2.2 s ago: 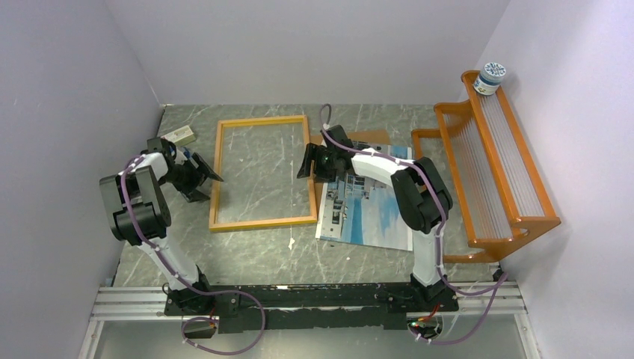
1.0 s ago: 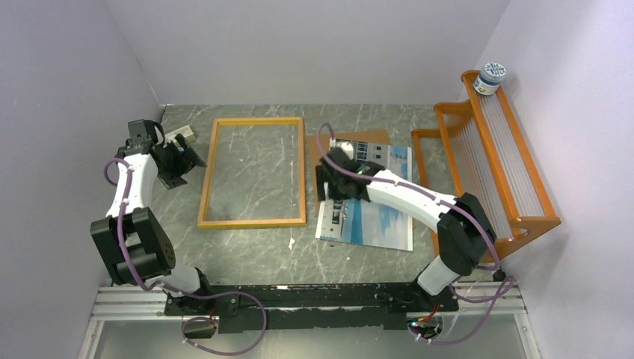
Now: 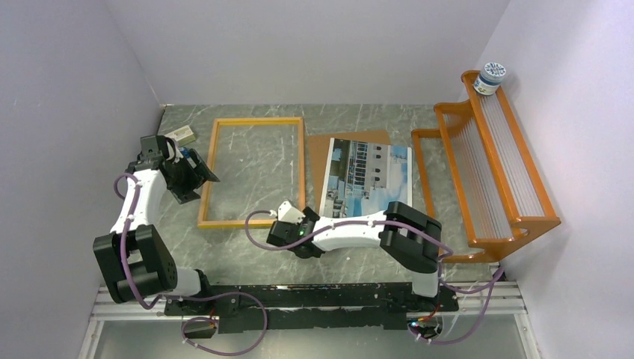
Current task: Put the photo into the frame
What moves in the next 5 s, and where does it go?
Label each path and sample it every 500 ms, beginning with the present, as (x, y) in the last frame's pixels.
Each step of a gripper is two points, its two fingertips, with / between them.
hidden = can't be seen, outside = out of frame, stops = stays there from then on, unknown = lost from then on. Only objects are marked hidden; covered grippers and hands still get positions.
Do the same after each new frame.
photo print with white back: (368, 192) (370, 188) (371, 188) (372, 187) (342, 168) (328, 149) (326, 132) (315, 128) (305, 123) (317, 120) (322, 113)
robot's left gripper: (200, 196)/(217, 180) (203, 194)/(220, 178) (204, 194)/(221, 178) (207, 191)/(223, 175) (205, 172)/(220, 155) (226, 167)/(238, 148) (249, 174)/(249, 148) (276, 166)/(268, 139) (285, 160)/(277, 136) (284, 138)/(278, 122) (287, 151)/(278, 124)
robot's right gripper: (315, 238)/(327, 225) (320, 228)/(327, 219) (323, 220)/(327, 216) (334, 219)/(334, 219) (318, 188)/(318, 188) (330, 107)/(330, 107) (332, 87)/(332, 87) (325, 84)/(325, 84) (322, 79)/(322, 79) (334, 82)/(334, 82) (343, 77)/(343, 77)

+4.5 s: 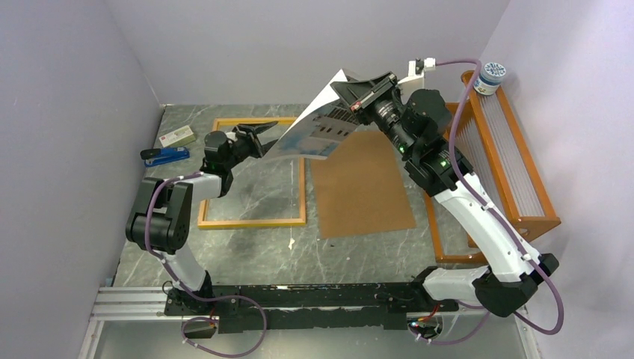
photo print with white back: (317, 120) (323, 113) (323, 109) (317, 108) (312, 109) (318, 114) (325, 119) (306, 116) (292, 105) (295, 91) (293, 83)
robot's left gripper: (284, 138)/(277, 122) (287, 151)/(279, 124) (291, 147)/(283, 121) (296, 150)/(288, 125) (299, 149)/(291, 125) (293, 135)/(291, 132) (292, 127)/(292, 127) (288, 92)/(288, 92) (291, 73)/(291, 73) (284, 50)/(284, 50) (279, 36)/(279, 36)
robot's right gripper: (334, 82)/(334, 83) (344, 76)/(344, 76) (329, 72)/(329, 72) (331, 65)/(331, 65) (322, 63)/(322, 63) (325, 69)/(325, 69) (344, 83)/(347, 99) (382, 120)/(396, 142) (364, 118)/(370, 139) (344, 97)/(343, 117) (335, 97)/(335, 119)

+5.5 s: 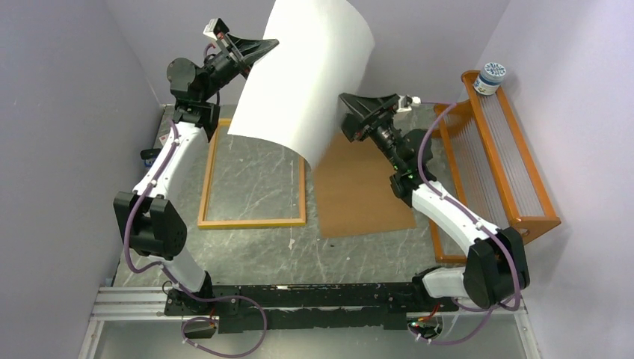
photo print with white back: (301, 77) (304, 87) (305, 94) (308, 103) (301, 115) (265, 133) (261, 165) (257, 170) (252, 169) stops
robot's left gripper: (277, 40)/(277, 40) (274, 44)/(274, 44) (273, 54)/(273, 54) (247, 81)/(243, 67) (197, 148)/(206, 128) (177, 169)/(189, 149) (182, 185)/(194, 166) (183, 189)/(196, 171) (185, 192)/(198, 173) (187, 194)/(199, 176) (180, 188)/(194, 170)
robot's right gripper: (343, 93)/(335, 110) (367, 96)/(354, 105) (361, 97)/(356, 102) (345, 97)/(345, 97) (306, 103)/(306, 103) (276, 109)/(276, 109) (287, 153)/(287, 153) (288, 151)/(288, 151) (278, 153)/(279, 154) (276, 152)/(279, 154) (266, 143)/(285, 157)

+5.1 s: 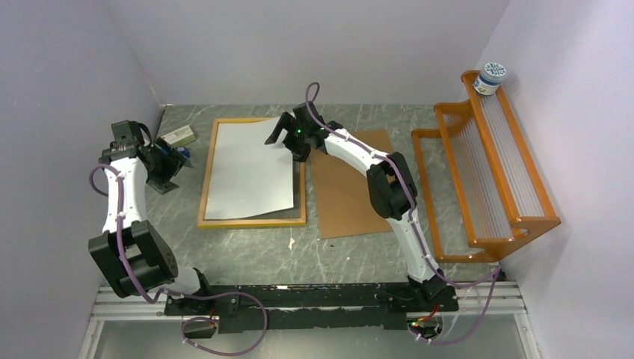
brown backing board: (358, 182) (358, 182) (358, 182) (358, 182) (358, 182) (358, 182) (359, 182) (361, 181) (353, 183) (338, 187) (332, 187)
robot's left gripper: (178, 185)/(191, 167) (182, 181)/(195, 161) (253, 169)/(273, 156) (306, 194)/(329, 189) (312, 201)/(334, 196) (310, 201)/(334, 194) (320, 201)/(338, 196) (320, 198)/(336, 194) (315, 184)/(331, 181) (292, 203)/(310, 201) (284, 199)/(307, 195)
robot's right gripper: (268, 143)/(288, 157) (304, 132)/(328, 143) (371, 148)/(396, 160) (384, 178)/(410, 188) (391, 189)/(417, 197) (388, 192)/(413, 201) (387, 190)/(411, 200) (387, 195)/(410, 206) (380, 199)/(402, 211) (363, 201)/(385, 212) (359, 202)/(380, 213)

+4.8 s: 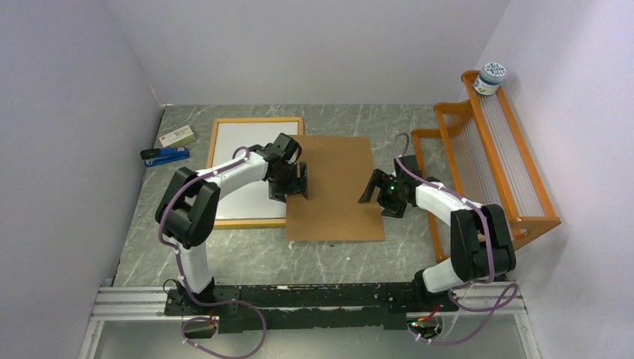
brown backing board: (333, 187) (332, 186) (333, 186) (334, 180) (335, 173) (331, 162) (327, 124) (326, 138) (340, 139) (354, 139) (367, 140)
robot's left gripper: (287, 201)/(308, 198) (287, 198)/(305, 193) (290, 198)/(301, 190) (302, 182)/(307, 177) (309, 181)/(311, 179) (306, 172)/(306, 172) (299, 139)/(299, 139) (313, 143)/(313, 143) (322, 147)/(322, 147) (338, 159)/(338, 159) (350, 158)/(350, 158)
robot's right gripper: (360, 201)/(381, 213) (359, 202)/(380, 213) (359, 202)/(380, 213) (360, 201)/(381, 213) (356, 201)/(377, 213) (360, 188)/(383, 200) (362, 132)/(389, 142) (341, 106)/(370, 117) (350, 98)/(375, 116) (359, 116)/(378, 134) (376, 135)/(378, 138)

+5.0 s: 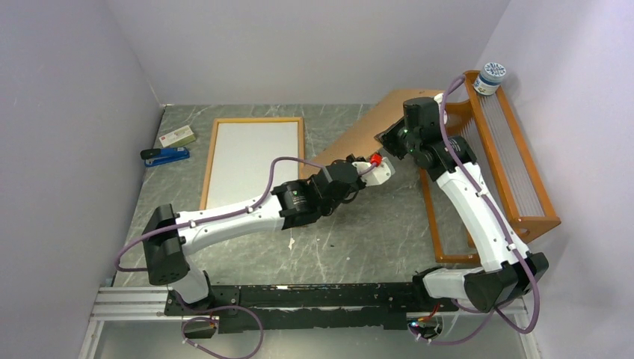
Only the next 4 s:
wooden picture frame: (255, 172) (255, 172) (255, 172) (255, 172) (255, 172) (255, 172) (268, 172) (282, 172) (283, 172)
photo print with white back: (255, 171) (255, 171) (255, 171) (255, 171) (255, 171) (255, 171) (268, 171) (282, 171) (283, 171)
brown backing board: (369, 140) (383, 132) (366, 119) (338, 120) (325, 129) (321, 137) (312, 150) (299, 161) (289, 161)
robot's left gripper: (351, 160)/(351, 160) (346, 144)/(366, 171) (300, 121)/(325, 135) (201, 131)/(227, 124) (186, 178)/(204, 162) (198, 168)/(211, 154) (214, 162)/(222, 150) (232, 164)/(243, 150) (227, 170)/(237, 158)
robot's right gripper: (378, 137)/(378, 137) (386, 132)/(386, 132) (383, 118)/(383, 118) (359, 120)/(359, 120) (351, 125)/(351, 125) (347, 131)/(347, 131) (338, 136)/(338, 136) (324, 148)/(324, 148) (311, 145)/(312, 145)

